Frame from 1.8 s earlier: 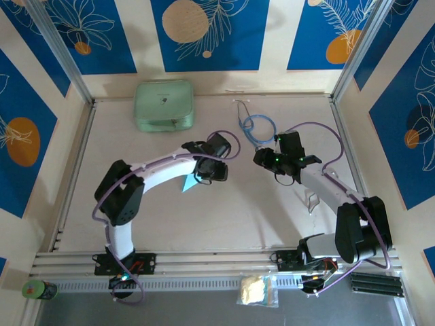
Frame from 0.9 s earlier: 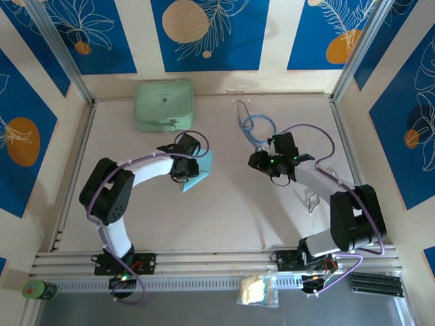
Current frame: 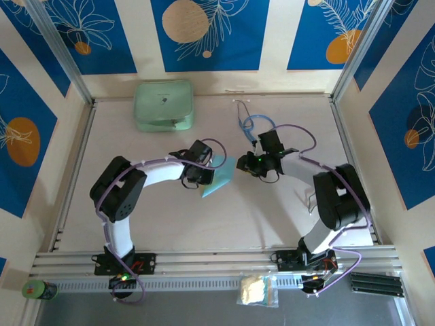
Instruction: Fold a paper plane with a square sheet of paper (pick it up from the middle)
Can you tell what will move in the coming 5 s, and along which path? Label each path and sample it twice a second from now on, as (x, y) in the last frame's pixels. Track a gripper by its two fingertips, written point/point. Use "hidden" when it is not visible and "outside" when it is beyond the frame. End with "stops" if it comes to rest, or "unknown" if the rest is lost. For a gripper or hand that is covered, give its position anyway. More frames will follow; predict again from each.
robot's left gripper: (209, 180)/(210, 180) (210, 180)/(213, 180) (208, 179)/(214, 179) (206, 182)/(212, 182) (214, 184)/(216, 183) (211, 186)/(212, 185) (211, 188)/(213, 187) (211, 188)/(213, 187) (211, 189)/(213, 188) (211, 189)/(214, 188) (209, 182)/(215, 180)
robot's right gripper: (238, 167)/(244, 170) (219, 164)/(223, 165) (228, 170)/(231, 172) (229, 170)/(233, 172) (230, 170)/(234, 173) (230, 163)/(237, 168) (239, 181)/(246, 188) (232, 184)/(237, 189) (229, 180)/(234, 185) (228, 179)/(230, 182) (232, 181)/(232, 181)

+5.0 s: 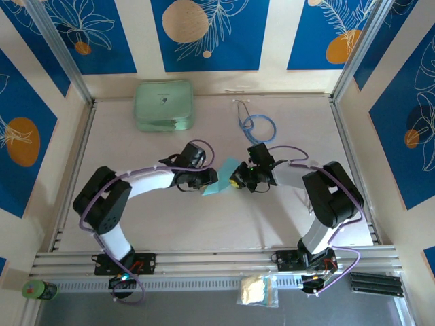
light blue folded paper: (224, 177) (230, 173) (232, 173) (232, 173) (233, 176) (234, 177) (234, 177) (234, 176) (235, 176) (240, 175) (240, 175)
robot's left gripper: (209, 182)/(215, 180) (214, 176)/(224, 183) (223, 176)/(229, 187) (225, 179)/(228, 186) (225, 181)/(226, 186) (224, 183)/(226, 187) (222, 184)/(225, 191) (222, 185)/(225, 192) (222, 189)/(223, 191) stops
robot's right gripper: (232, 181)/(232, 181) (238, 176)/(238, 176) (239, 175)/(239, 175) (239, 175)/(239, 176) (238, 176)/(240, 178) (236, 177)/(240, 183) (238, 182)/(239, 182) (239, 182)/(239, 182) (237, 179)/(241, 184) (246, 163)/(254, 173) (254, 166)/(263, 175)

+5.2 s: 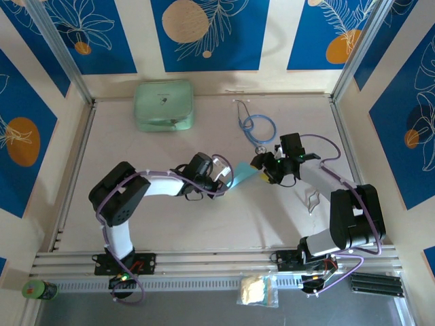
light blue folded paper: (240, 175) (239, 174) (237, 173) (237, 173) (236, 173) (235, 173) (235, 173) (234, 173) stops
robot's right gripper: (253, 166)/(262, 175) (241, 168)/(247, 174) (231, 172)/(236, 176) (227, 173)/(232, 176) (228, 173)/(232, 176) (227, 173)/(231, 176) (229, 172)/(234, 175) (228, 176)/(232, 178) (226, 171)/(230, 174) stops

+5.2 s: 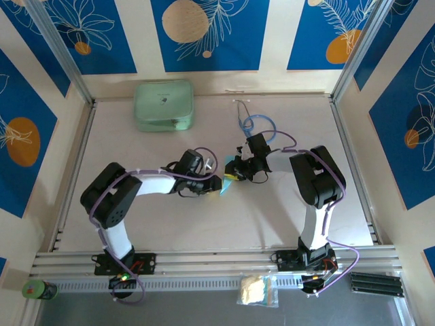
robot's left gripper: (217, 188)/(222, 187) (225, 183)/(227, 182) (228, 186)/(229, 186) (226, 190)/(228, 190) (226, 191)/(227, 191) (225, 194)/(225, 194) (219, 203)/(220, 203) (226, 188)/(226, 188) (224, 191)/(224, 191) stops
robot's right gripper: (225, 174)/(228, 176) (225, 174)/(228, 176) (226, 174)/(228, 176) (226, 174)/(228, 176) (226, 175)/(228, 176) (226, 175)/(228, 176) (226, 176)/(228, 177) (226, 176)/(227, 177) (226, 176)/(227, 177) (228, 166)/(230, 166) (229, 167)/(230, 168)

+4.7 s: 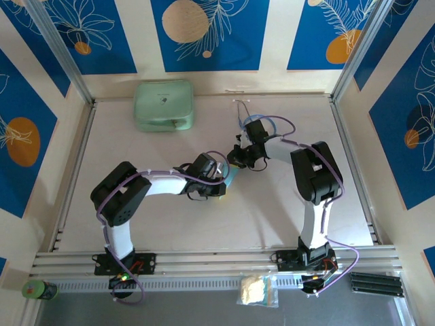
robot's left gripper: (224, 191)/(224, 191) (224, 189)/(226, 189) (226, 181)/(227, 181) (225, 181)/(225, 181) (225, 181)/(225, 181) (224, 181)/(225, 181) (225, 181)/(225, 181) (224, 182)/(224, 182) (231, 178)/(232, 178) (227, 184)/(227, 184) (216, 195)/(216, 195)
robot's right gripper: (228, 164)/(230, 164) (228, 168)/(230, 168) (228, 168)/(230, 169) (230, 166)/(232, 167) (232, 170)/(234, 171) (241, 158)/(242, 159) (245, 151)/(246, 152) (231, 170)/(232, 170) stops

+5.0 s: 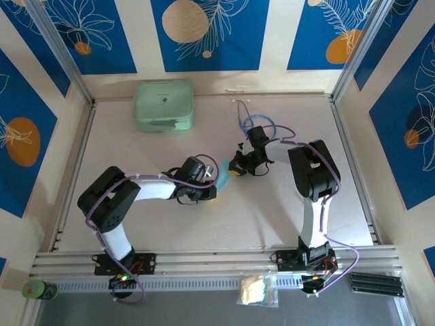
light blue folded paper: (224, 177) (225, 177) (226, 177) (226, 177) (220, 173) (213, 168) (210, 168) (215, 175) (218, 180) stops
robot's left gripper: (216, 196)/(216, 196) (187, 174)/(199, 172) (159, 170)/(180, 164) (161, 174)/(182, 168) (162, 174)/(183, 168) (162, 172)/(183, 166) (155, 169)/(176, 161) (174, 176)/(191, 167) (197, 185)/(209, 178) (207, 182)/(212, 179) (211, 178)/(212, 178)
robot's right gripper: (230, 172)/(230, 172) (226, 166)/(232, 167) (222, 168)/(234, 170) (227, 172)/(237, 174) (228, 173)/(234, 175) (230, 169)/(231, 169) (209, 164)/(210, 164) (215, 173)/(215, 173) (225, 178)/(225, 178) stops

